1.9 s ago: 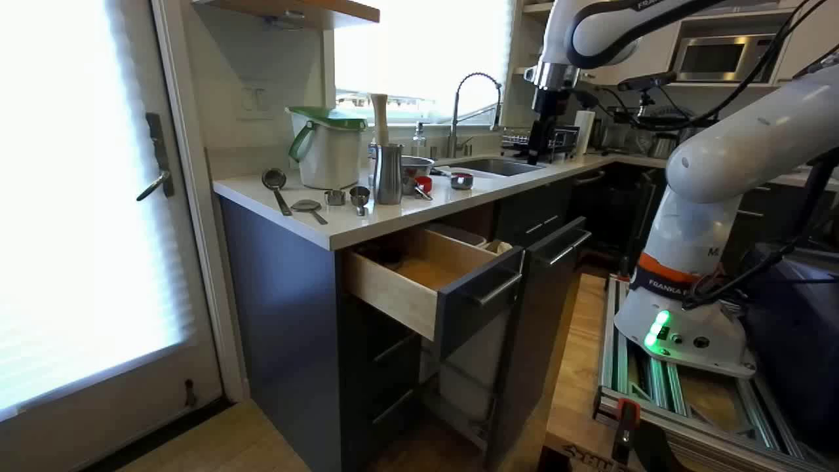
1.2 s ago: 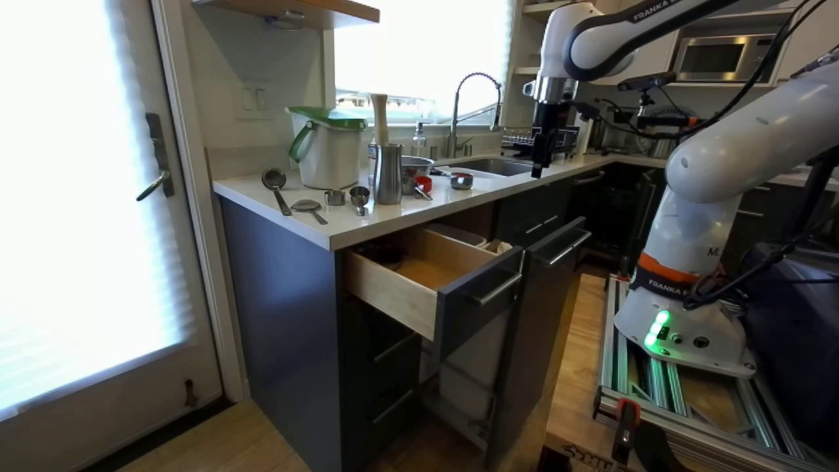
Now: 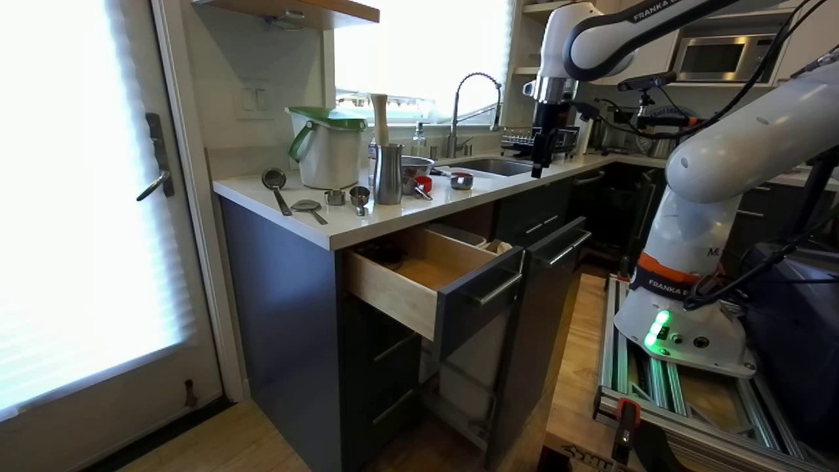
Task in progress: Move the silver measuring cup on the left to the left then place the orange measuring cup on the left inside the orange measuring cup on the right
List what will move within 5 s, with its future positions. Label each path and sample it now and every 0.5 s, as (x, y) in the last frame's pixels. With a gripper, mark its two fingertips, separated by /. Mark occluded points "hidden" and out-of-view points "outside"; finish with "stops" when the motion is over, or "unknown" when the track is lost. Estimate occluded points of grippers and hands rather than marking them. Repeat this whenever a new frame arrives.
gripper: (543, 168)/(536, 178) (543, 168)/(536, 178) (527, 156)/(518, 164) (498, 157)/(487, 160) (482, 163)/(466, 161) (473, 161)/(456, 160) (468, 159)/(451, 158) (455, 164)/(437, 164) (447, 173)/(429, 174) (443, 182)/(425, 184) (440, 184)/(421, 186)

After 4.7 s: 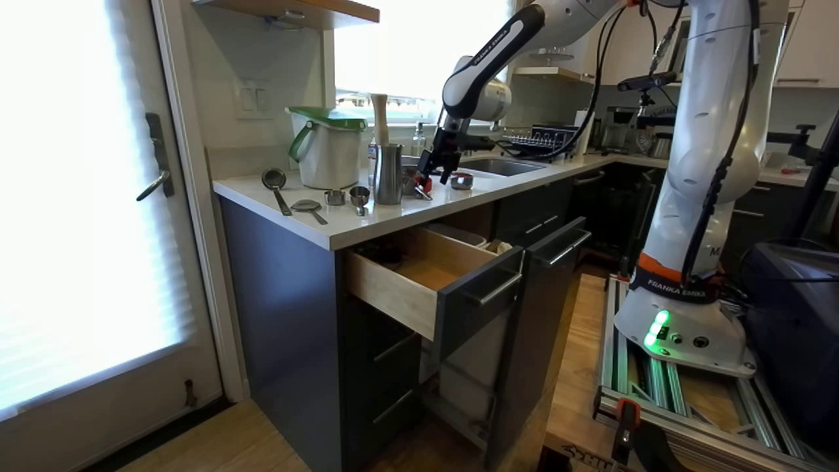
gripper: (442, 184)/(423, 186) (438, 183)/(419, 185) (434, 187)/(419, 189) stops

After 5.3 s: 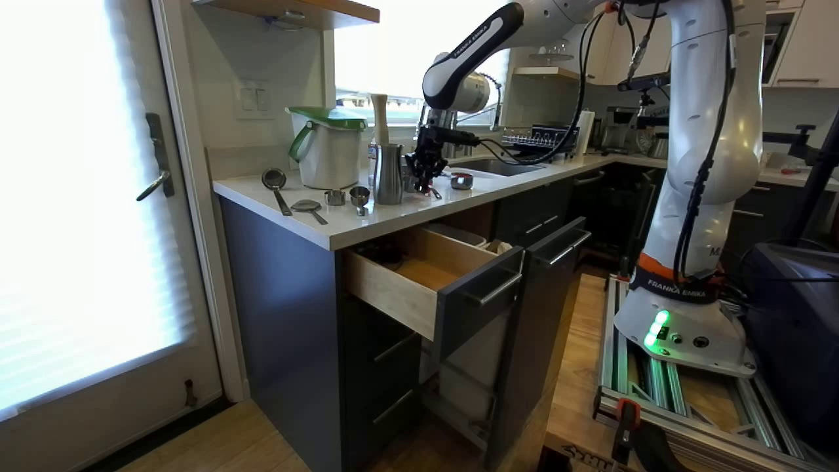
orange-red measuring cup: (425, 185) (425, 186) (424, 186) (423, 186) (423, 186) (423, 186) (423, 186) (424, 180) (438, 162) (448, 150) (455, 149)
gripper: (424, 190)/(418, 190) (418, 192)/(412, 192) (422, 194)/(408, 195) (429, 187)/(406, 188) (435, 184)/(416, 183) (439, 185)/(427, 185) (437, 189)/(430, 190) (435, 187)/(431, 187) (450, 164)/(445, 164) (462, 142)/(457, 142) (464, 148)/(458, 148)

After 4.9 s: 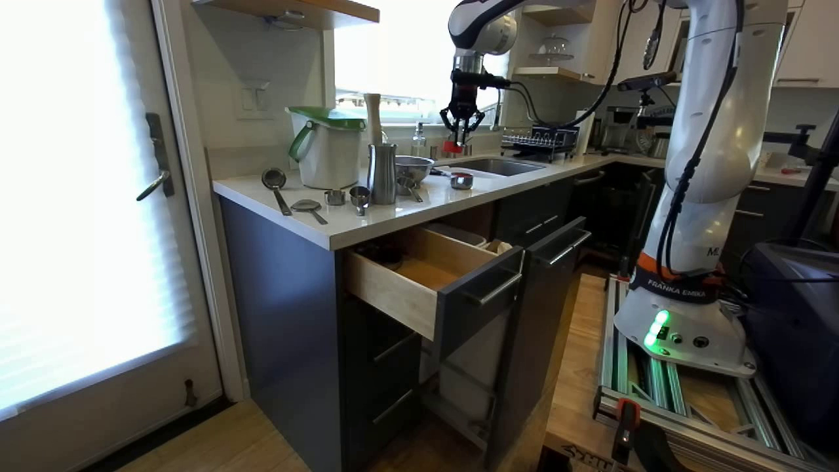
orange-red measuring cup: (452, 147) (462, 155) (464, 161) (463, 165) (463, 171) (463, 174) stops
gripper: (463, 146)/(457, 145) (465, 153)/(459, 153) (465, 159)/(460, 158) (460, 164)/(456, 164) (461, 169)/(457, 169) (462, 171)/(457, 171) (466, 171)/(453, 171) (473, 158)/(449, 158) (478, 140)/(451, 143) (495, 128)/(467, 130) (519, 129)/(495, 130)

